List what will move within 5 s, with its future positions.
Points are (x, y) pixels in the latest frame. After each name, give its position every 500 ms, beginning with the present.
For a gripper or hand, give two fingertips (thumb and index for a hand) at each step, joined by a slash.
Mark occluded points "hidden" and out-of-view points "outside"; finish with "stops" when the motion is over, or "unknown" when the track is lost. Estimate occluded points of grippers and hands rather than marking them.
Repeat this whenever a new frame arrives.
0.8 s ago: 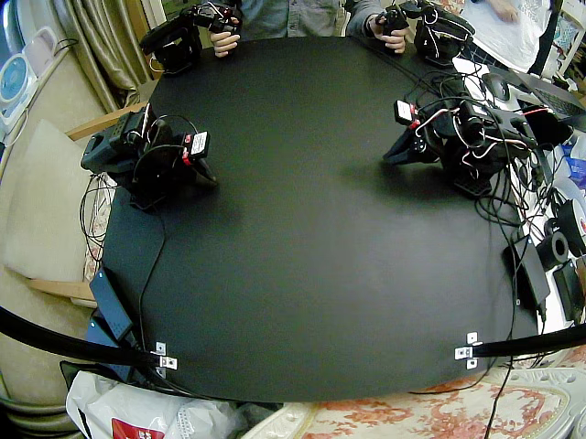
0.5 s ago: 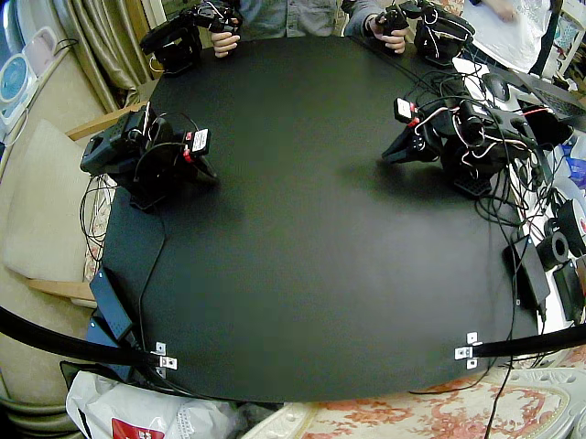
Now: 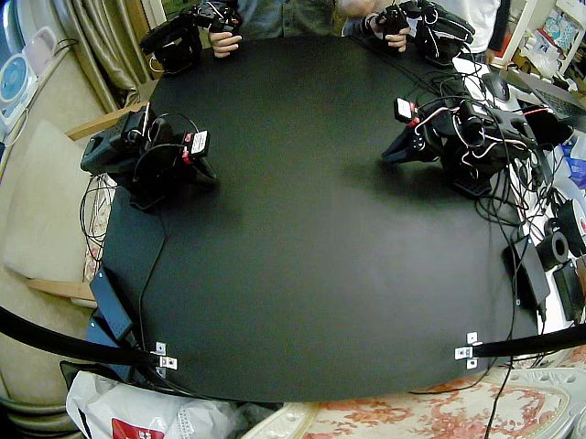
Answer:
right gripper: (382, 156)/(384, 162) (387, 86)/(391, 93) (392, 15)/(399, 25) (411, 73)/(422, 86) (383, 131)/(404, 146) (401, 84)/(414, 96) (427, 27)/(429, 36) outside outside outside (427, 43)/(436, 49)
hand of person in white on the left: (337, 5)/(346, 14) outside outside (103, 27)/(93, 55) (143, 12)/(131, 46) outside outside outside outside outside (320, 69)/(331, 93)

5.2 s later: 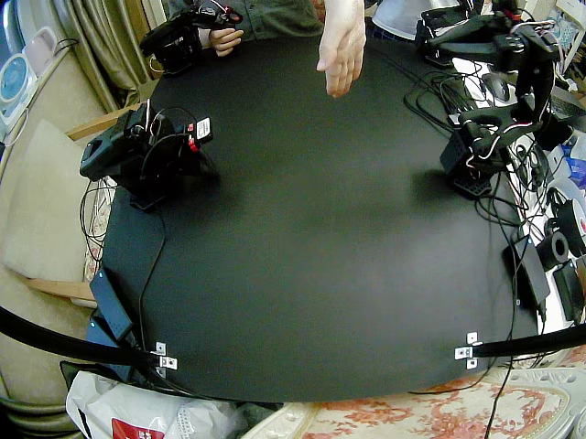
right gripper: (427, 43)/(436, 49) (407, 78)/(414, 86) (427, 83)/(432, 90) (420, 79)/(425, 83) (396, 70)/(407, 77) (389, 117)/(406, 124) outside outside (436, 0)/(441, 5) outside outside
hand of person in white on the left: (320, 69)/(331, 93) (323, 39)/(330, 73) (332, 79)/(340, 95) (310, 44)/(304, 66) (308, 48)/(302, 69) (301, 59)/(296, 80) outside outside outside (336, 5)/(345, 13) (404, 18)/(408, 25)
hand of person in white on the right: outside outside outside outside outside outside (474, 44)/(477, 51) (476, 40)/(483, 49) (483, 50)/(490, 59) (482, 56)/(487, 64) outside

